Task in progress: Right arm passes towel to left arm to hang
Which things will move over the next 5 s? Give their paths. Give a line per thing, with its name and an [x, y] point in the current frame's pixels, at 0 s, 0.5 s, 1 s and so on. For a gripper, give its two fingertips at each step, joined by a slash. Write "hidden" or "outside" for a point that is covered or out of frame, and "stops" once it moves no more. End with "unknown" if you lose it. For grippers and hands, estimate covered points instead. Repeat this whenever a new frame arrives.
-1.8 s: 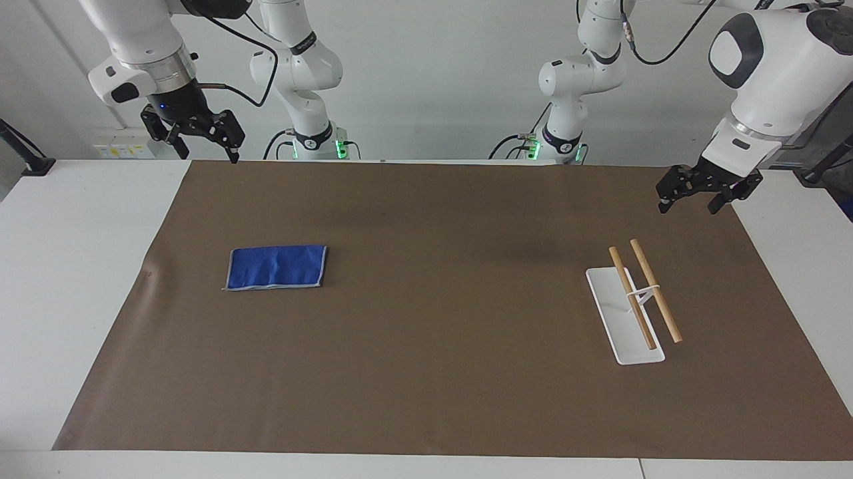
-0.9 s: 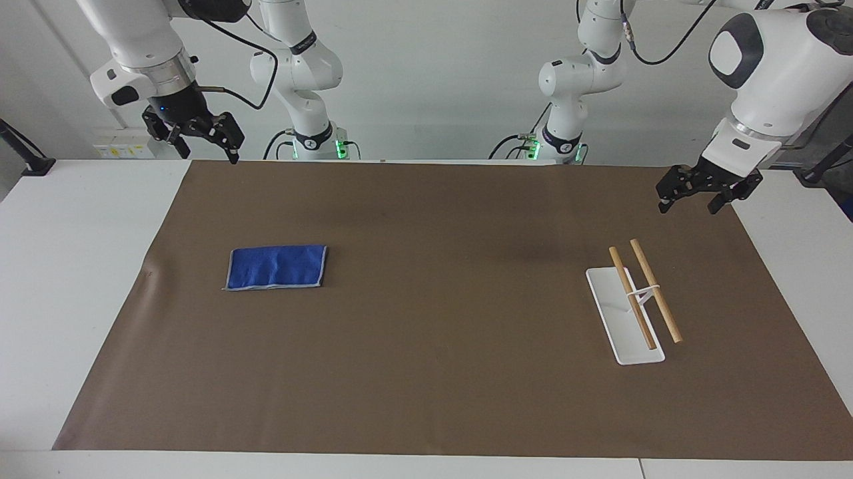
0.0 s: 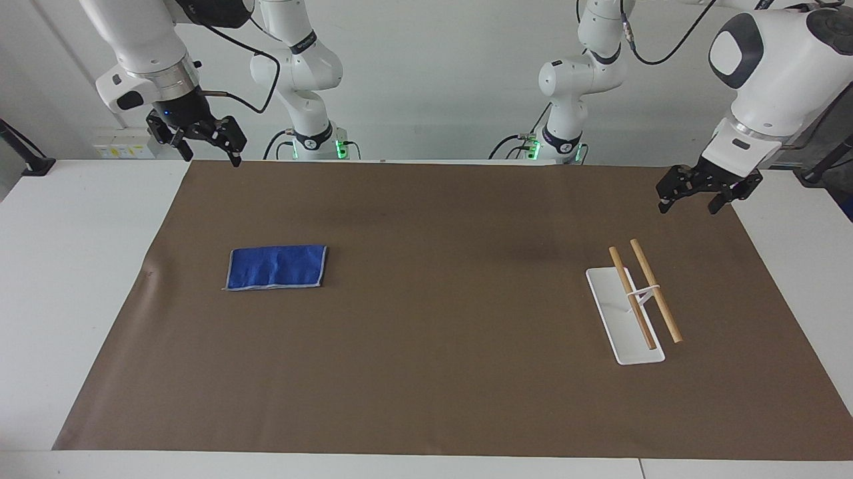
blue towel: [276, 267] [276, 267] [276, 267] [276, 267] [276, 267] [276, 267] [276, 267] [278, 267] [280, 271] [280, 267] [331, 260]
robot's left gripper: [665, 210]/[711, 210] [665, 210]/[711, 210] [665, 210]/[711, 210] [665, 210]/[711, 210] [665, 210]/[711, 210] [665, 210]/[711, 210] [665, 210]/[711, 210] [665, 210]/[711, 210] [665, 210]/[711, 210] [647, 201]/[694, 203] [602, 219]/[640, 209]
robot's right gripper: [191, 158]/[236, 163] [195, 173]/[239, 178] [214, 225]/[254, 229] [232, 266]/[270, 269] [238, 265]/[273, 267] [243, 266]/[277, 268] [245, 264]/[279, 266] [258, 268]/[268, 268] [262, 269]/[263, 269] [269, 257]/[271, 257] [311, 247]/[312, 247]

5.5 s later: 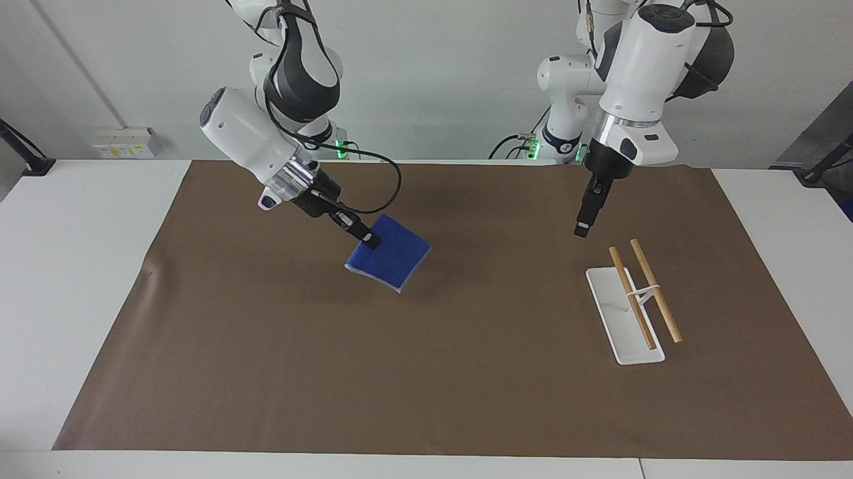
blue towel: [388, 253] [428, 253] [457, 253] [456, 255] [449, 258] [451, 257] [453, 255] [455, 254] [463, 258] [522, 284] [599, 306]
robot's left gripper: [581, 234]/[591, 209] [522, 224]/[520, 199] [480, 232]/[474, 210] [471, 237]/[470, 231] [484, 243]/[484, 243] [502, 261]/[495, 245] [501, 271]/[492, 249] [493, 268]/[486, 255] [491, 263]/[491, 263] [549, 284]/[548, 284] [623, 300]/[622, 300]
robot's right gripper: [378, 244]/[378, 245] [410, 247]/[410, 248] [442, 246]/[442, 247] [439, 249]/[439, 250] [433, 252]/[433, 253] [435, 250]/[435, 251] [436, 249]/[436, 250] [439, 247]/[439, 248] [441, 246]/[440, 247] [429, 247]/[427, 258] [382, 260]/[399, 269]

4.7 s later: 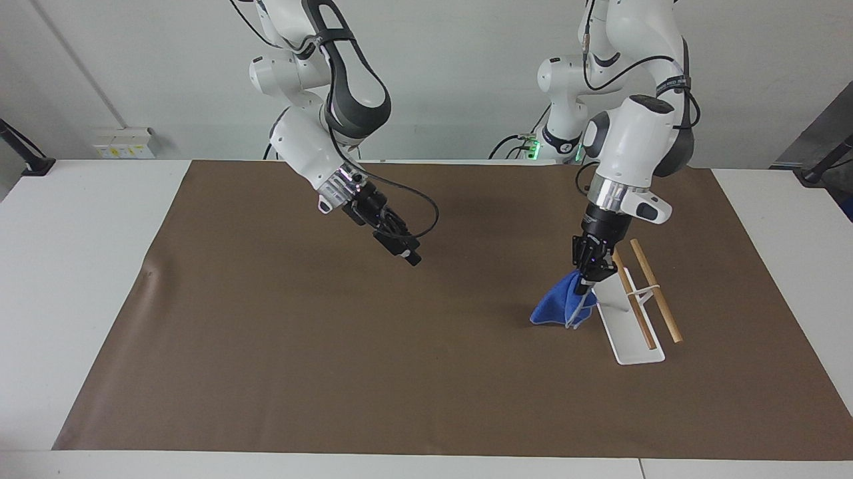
blue towel: [565, 302] [624, 308] [662, 318] [680, 316] [678, 319] [670, 323] [663, 325] [660, 325] [664, 325] [656, 323] [654, 323]
robot's left gripper: [584, 294]/[583, 293] [650, 302]/[649, 302] [708, 299]/[707, 298] [735, 295]/[734, 294] [728, 303]/[727, 302] [721, 312]/[720, 312] [708, 313]/[708, 313] [702, 315]/[702, 314] [718, 321]/[704, 301] [730, 322]/[711, 297] [703, 305]/[704, 276]
robot's right gripper: [414, 249]/[417, 263] [356, 265]/[384, 272] [289, 237]/[327, 243] [249, 190]/[290, 197] [214, 166]/[256, 174] [186, 164]/[228, 173] stops

